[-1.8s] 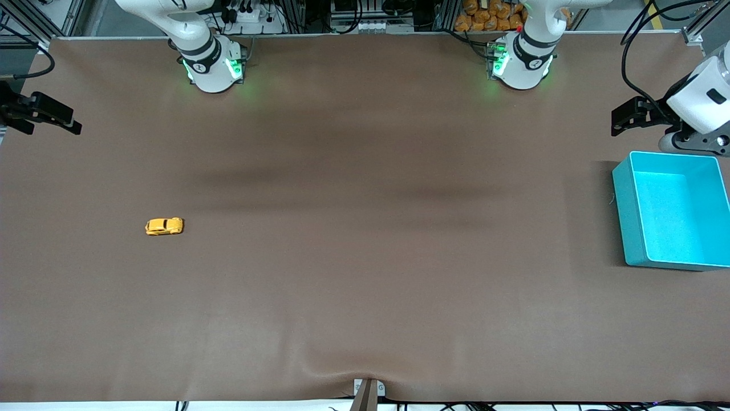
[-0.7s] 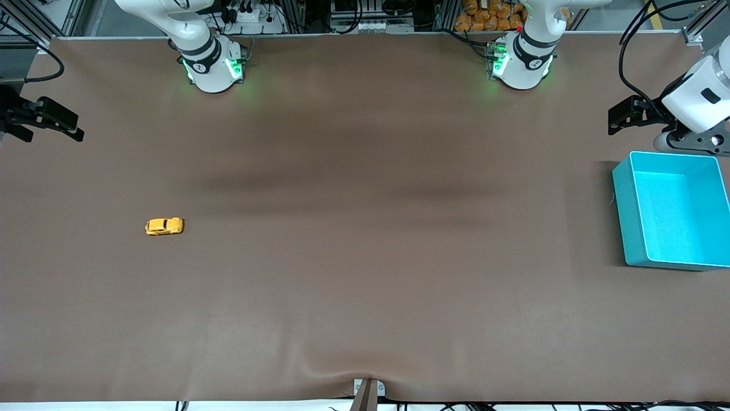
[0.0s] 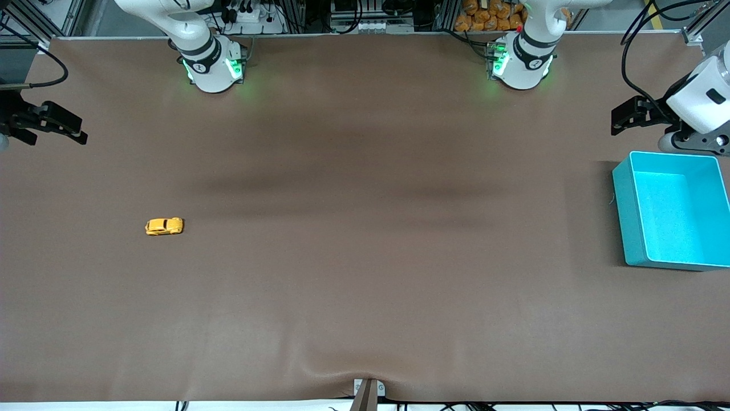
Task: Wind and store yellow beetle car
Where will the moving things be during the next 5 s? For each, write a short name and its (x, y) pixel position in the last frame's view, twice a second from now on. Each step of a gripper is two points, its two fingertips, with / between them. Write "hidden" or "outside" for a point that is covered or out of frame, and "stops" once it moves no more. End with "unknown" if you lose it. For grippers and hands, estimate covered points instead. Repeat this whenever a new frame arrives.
robot's right gripper: (38, 141)/(84, 140) (48, 156)/(93, 151) (78, 187)/(119, 177) (106, 205)/(135, 180) (120, 237)/(136, 207) (137, 245)/(148, 215) (153, 239)/(159, 211) (157, 239)/(163, 212) (160, 236)/(164, 217) stops

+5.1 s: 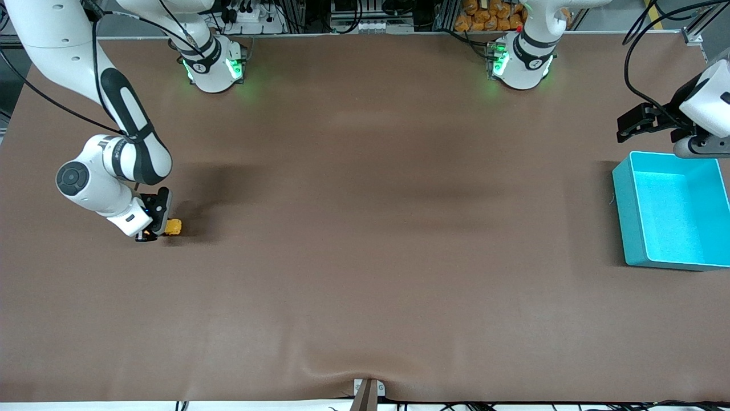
yellow beetle toy car: (163, 227) (160, 227) (151, 226) (139, 226) (127, 226) (116, 226) (107, 226) (100, 226) (94, 226) (90, 225) (87, 225)
robot's right gripper: (162, 233)/(164, 220) (159, 233)/(162, 220) (149, 233)/(152, 219) (136, 233)/(139, 220) (124, 233)/(128, 220) (113, 232)/(117, 219) (104, 232)/(108, 219) (97, 232)/(101, 219) (92, 232)/(96, 219) (88, 232)/(92, 218) (85, 232)/(89, 219)

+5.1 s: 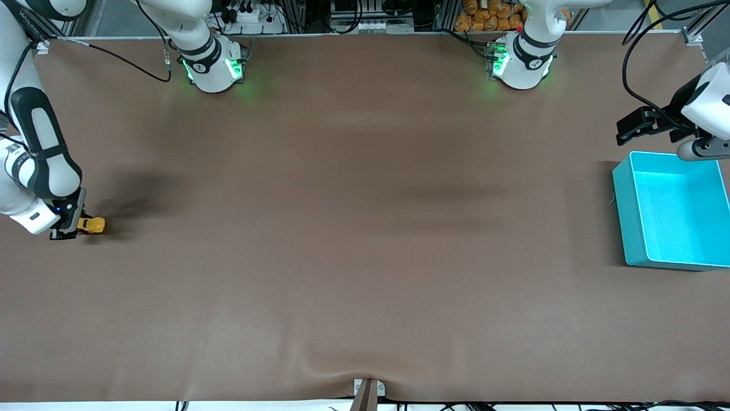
yellow beetle toy car: (87, 225) (85, 225) (83, 224) (82, 224) (151, 223) (220, 221) (294, 220) (495, 201) (580, 187) (592, 184) (592, 184)
robot's left gripper: (621, 141)/(669, 138) (621, 141)/(670, 139) (621, 141)/(670, 139) (621, 142)/(669, 139) (621, 142)/(669, 139) (621, 142)/(669, 139) (620, 142)/(669, 139) (620, 142)/(669, 139) (617, 144)/(664, 139) (618, 172)/(649, 148) (618, 191)/(630, 162)
robot's right gripper: (84, 232)/(87, 219) (81, 231)/(85, 218) (80, 230)/(84, 217) (78, 230)/(82, 217) (75, 231)/(79, 217) (74, 237)/(83, 210) (64, 243)/(73, 214) (57, 249)/(69, 219) (31, 256)/(48, 224) (4, 276)/(34, 242) (19, 271)/(60, 239)

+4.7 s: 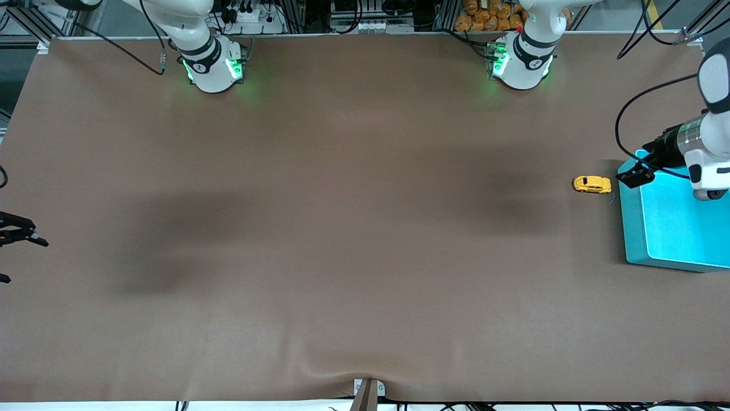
yellow beetle toy car: (592, 184) (592, 184) (592, 184) (592, 184) (592, 184) (592, 184) (591, 184) (585, 187) (612, 184) (645, 180) (670, 178)
robot's left gripper: (621, 177)/(644, 150) (607, 195)/(613, 166) (604, 200)/(605, 172) (591, 200)/(592, 173) (602, 196)/(603, 169) (601, 196)/(602, 171) (598, 191)/(598, 179) (591, 195)/(593, 182) (597, 193)/(601, 179) (637, 192)/(647, 182) (671, 183)/(687, 177)
robot's right gripper: (10, 278)/(45, 245) (20, 249)/(63, 220) (36, 188)/(81, 168) (62, 158)/(103, 150) (62, 149)/(105, 142) (61, 149)/(106, 142) (61, 150)/(106, 143) (58, 151)/(103, 145) stops

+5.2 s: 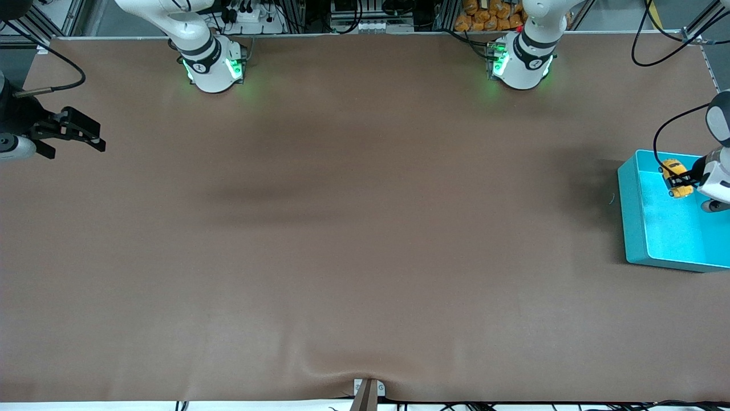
yellow beetle toy car: (678, 178) (681, 192) (671, 202) (668, 204) stops
robot's left gripper: (670, 186)/(687, 182) (674, 198)/(691, 197) (665, 208)/(681, 207) (661, 209)/(677, 209) (657, 209)/(674, 210) (659, 211)/(687, 211) (669, 216)/(705, 214) (699, 211)/outside outside (710, 138)/outside (658, 131)/(714, 137)
robot's right gripper: (56, 154)/(102, 147) (57, 154)/(102, 147) (57, 154)/(102, 147) (57, 154)/(103, 147) (55, 154)/(101, 147) (32, 148)/(80, 143) (25, 144)/(74, 139) (20, 142)/(70, 136) stops

